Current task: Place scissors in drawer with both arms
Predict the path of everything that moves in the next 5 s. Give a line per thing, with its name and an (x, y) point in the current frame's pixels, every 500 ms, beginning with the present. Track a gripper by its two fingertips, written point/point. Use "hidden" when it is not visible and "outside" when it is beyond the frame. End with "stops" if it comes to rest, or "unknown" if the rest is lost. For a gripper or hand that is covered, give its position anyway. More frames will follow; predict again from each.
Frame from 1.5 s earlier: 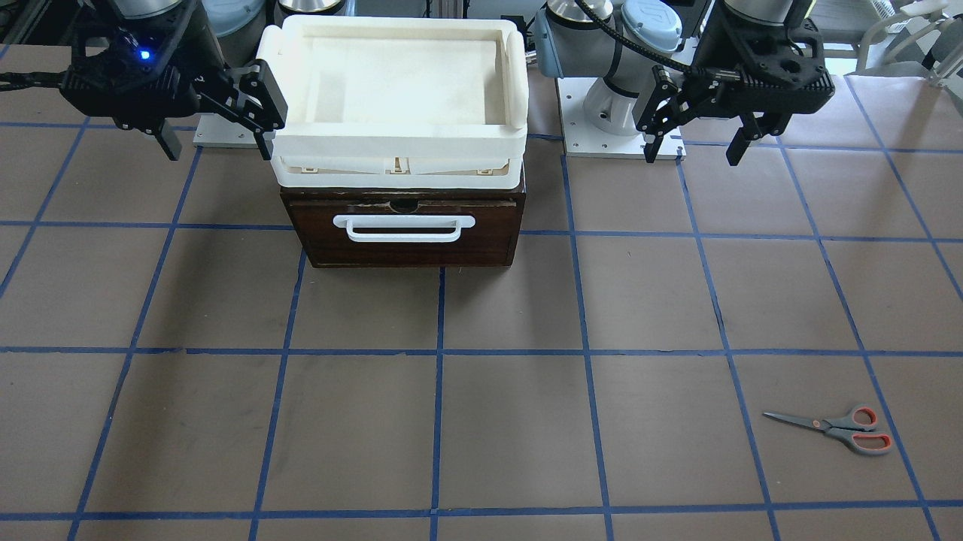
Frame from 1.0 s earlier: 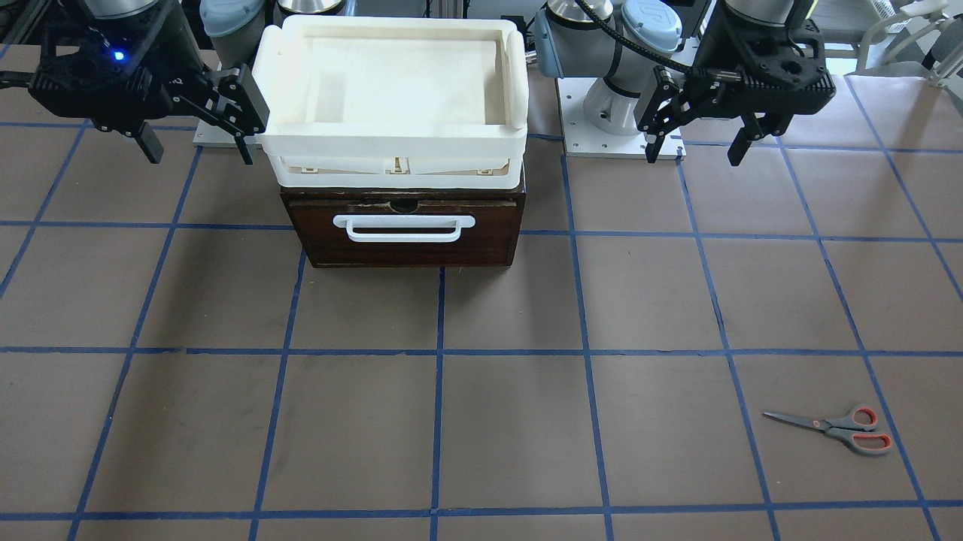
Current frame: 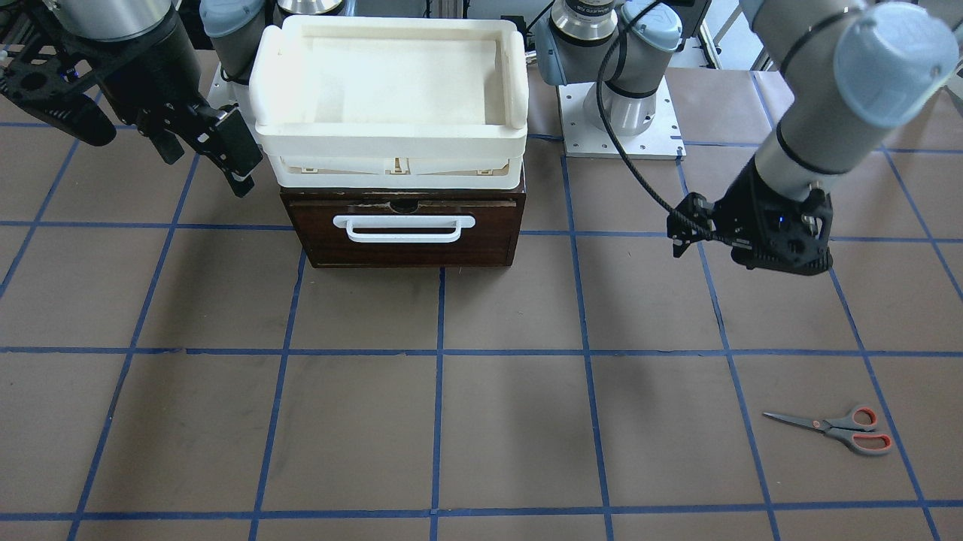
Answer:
robot's left gripper: (743, 267)/(677, 256) (756, 332)/(697, 317) (786, 360)/(734, 326) (825, 381)/(786, 335) (840, 416)/(809, 364) (843, 447)/(826, 392) (826, 450)/(815, 398) (824, 449)/(814, 397) (822, 445)/(813, 399) (820, 440)/(814, 405) (821, 438)/(816, 409)
robot's right gripper: (245, 194)/(182, 161) (289, 228)/(243, 182) (342, 248)/(305, 197) (379, 266)/(351, 211) (400, 279)/(378, 222) (407, 289)/(389, 231) (412, 292)/(397, 234) stops

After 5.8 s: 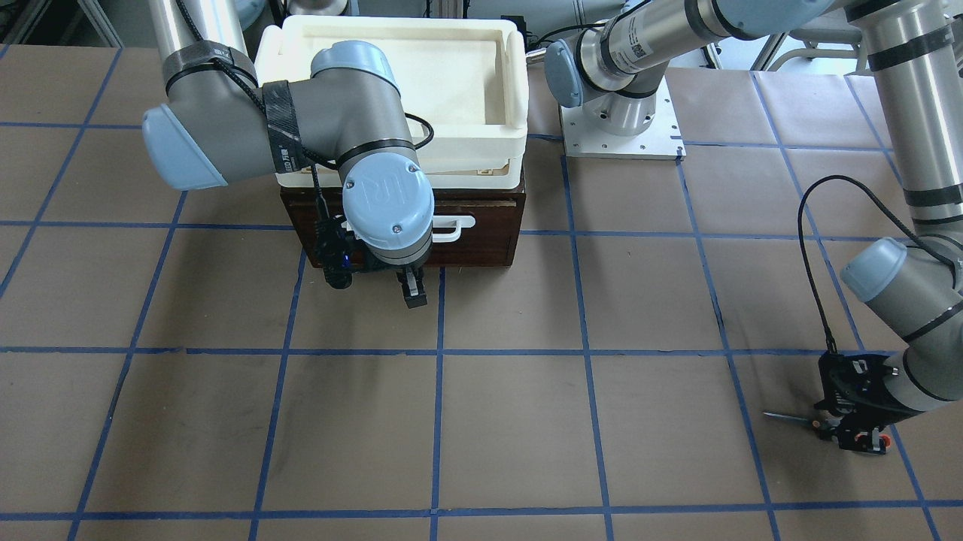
orange-handled scissors: (837, 428) (837, 428) (837, 427) (838, 425) (839, 422) (841, 403) (846, 346) (824, 290) (759, 237) (718, 209) (710, 213)
wooden drawer with white handle: (405, 192) (405, 192) (405, 192) (405, 192) (405, 192) (405, 194) (405, 200) (404, 206) (404, 211) (403, 215) (403, 220)
robot's left gripper: (823, 438)/(817, 409) (825, 436)/(819, 408) (825, 436)/(819, 408) (824, 432)/(819, 412) (825, 431)/(821, 414) (835, 427)/(830, 410) (844, 378)/(838, 360) (817, 290)/(809, 270) (749, 232)/(741, 212) (704, 220)/(697, 200) (700, 228)/(692, 209)
robot's right gripper: (413, 285)/(401, 229) (412, 283)/(400, 227) (412, 284)/(400, 228) (411, 286)/(399, 231) (410, 287)/(399, 232) (414, 291)/(402, 236) (416, 303)/(403, 248) (415, 312)/(400, 258) (414, 321)/(399, 266) (414, 330)/(396, 276) (414, 342)/(396, 287)

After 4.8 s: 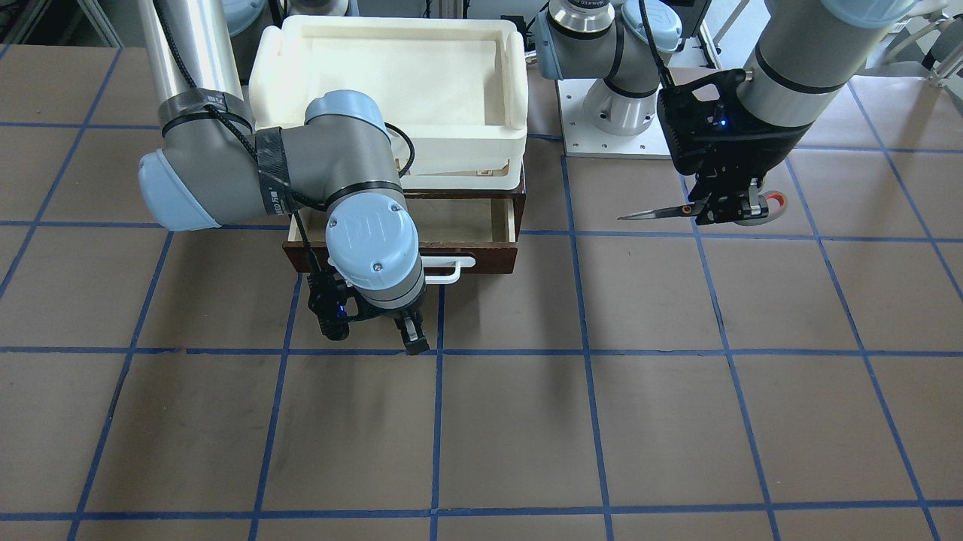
orange-handled scissors: (712, 210) (708, 219) (704, 227) (701, 233) (701, 235) (700, 237) (698, 239) (695, 242) (688, 243) (681, 243) (674, 239)
wooden drawer with white handle: (403, 218) (402, 225) (400, 232) (399, 239) (400, 244) (400, 249) (398, 254) (396, 259) stops
robot's left gripper: (699, 225)/(692, 206) (703, 236)/(694, 218) (693, 248)/(683, 230) (694, 246)/(684, 228) (693, 247)/(683, 229) (692, 249)/(683, 231) (690, 253)/(681, 234) (681, 255)/(670, 237) (677, 254)/(666, 236) (671, 255)/(662, 237) (667, 252)/(659, 234)
robot's right gripper: (414, 338)/(397, 283) (413, 350)/(394, 295) (410, 358)/(390, 303) (411, 361)/(389, 305) (413, 368)/(389, 313) (415, 377)/(391, 322) (409, 385)/(385, 329) (408, 390)/(383, 334) (409, 392)/(382, 337) (404, 395)/(377, 340) (399, 379)/(363, 325)

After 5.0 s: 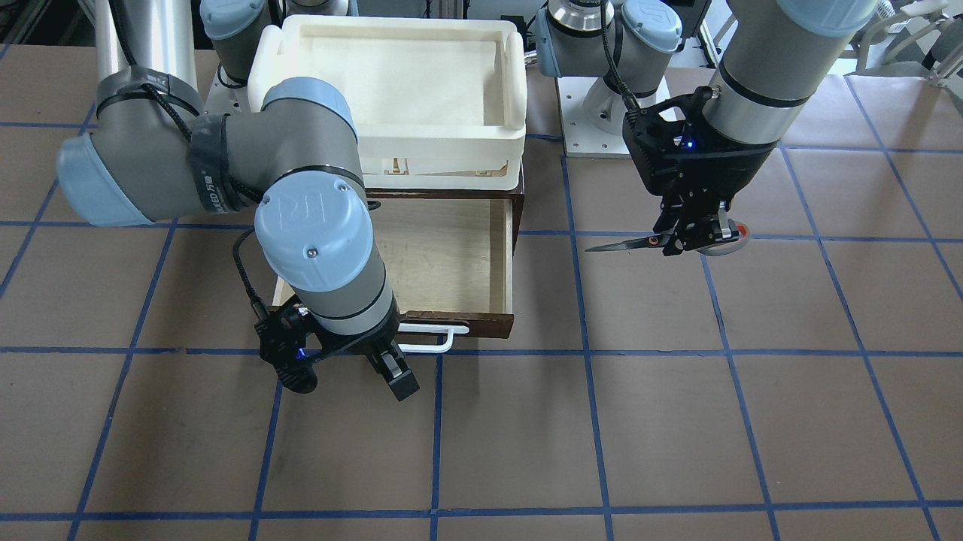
orange-handled scissors: (677, 239) (624, 239) (572, 239) (523, 247) (474, 254) (427, 261) (423, 259) (420, 257) (417, 257) (417, 263) (418, 269)
robot's left gripper: (668, 252)/(659, 234) (643, 249)/(636, 230) (559, 253)/(556, 234) (483, 262)/(483, 244) (440, 275)/(440, 256) (417, 273)/(417, 255) (413, 269)/(414, 251) (408, 268)/(408, 250) (401, 264)/(402, 242) (398, 268)/(400, 213) (403, 266)/(404, 210)
robot's right gripper: (399, 381)/(365, 326) (336, 336)/(270, 305) (256, 289)/(168, 284) (247, 256)/(157, 259) (254, 232)/(165, 235) (252, 234)/(163, 238) (251, 237)/(162, 240) stops

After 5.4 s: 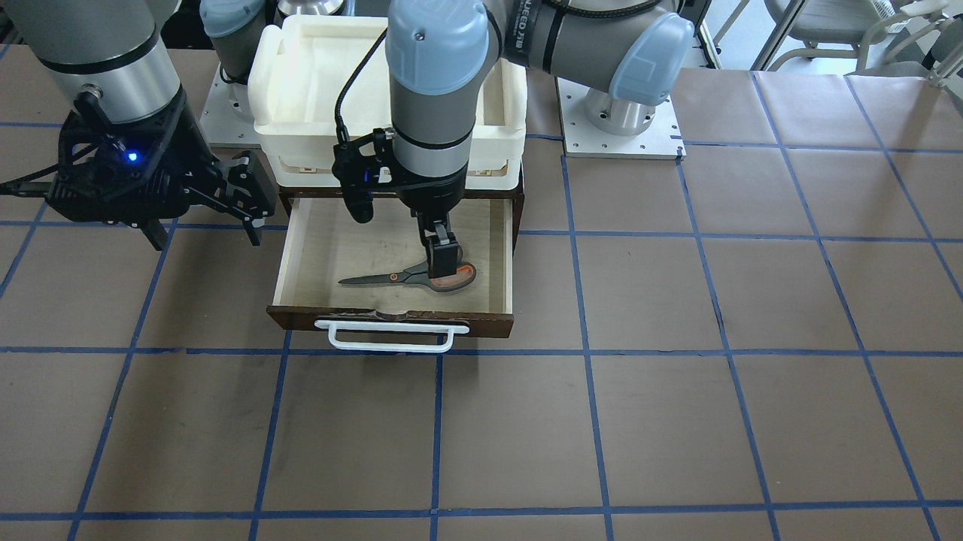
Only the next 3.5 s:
robot's left gripper: (434, 273)/(419, 217) (541, 269)/(501, 217) (643, 230)/(570, 202) (669, 197)/(588, 193) (696, 198)/(615, 200) (686, 196)/(606, 196) stops

